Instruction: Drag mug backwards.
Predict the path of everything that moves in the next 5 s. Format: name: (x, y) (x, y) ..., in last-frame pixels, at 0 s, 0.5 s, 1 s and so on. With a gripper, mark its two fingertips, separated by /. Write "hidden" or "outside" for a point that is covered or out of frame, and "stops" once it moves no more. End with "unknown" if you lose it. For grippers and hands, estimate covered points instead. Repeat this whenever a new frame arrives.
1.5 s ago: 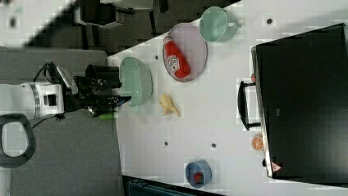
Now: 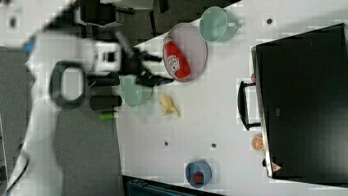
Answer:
green mug: (219, 24) (219, 24) (219, 24) (219, 24) (218, 28) (218, 35) (219, 49) (220, 64) (219, 85) (220, 102) (221, 118)
robot gripper: (174, 80)/(163, 59) (188, 62)/(181, 38) (202, 53)/(198, 27) (215, 57)/(212, 33) (222, 54)/(217, 38) (226, 54)/(220, 45) (225, 68)/(220, 61) (223, 85)/(221, 79) (221, 105)/(221, 100) (222, 122)/(222, 116) (223, 138)/(223, 132)

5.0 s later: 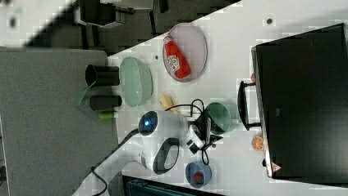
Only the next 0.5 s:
green mug: (221, 117) (222, 125)
robot gripper: (223, 138)/(223, 132) (221, 148)/(222, 139)

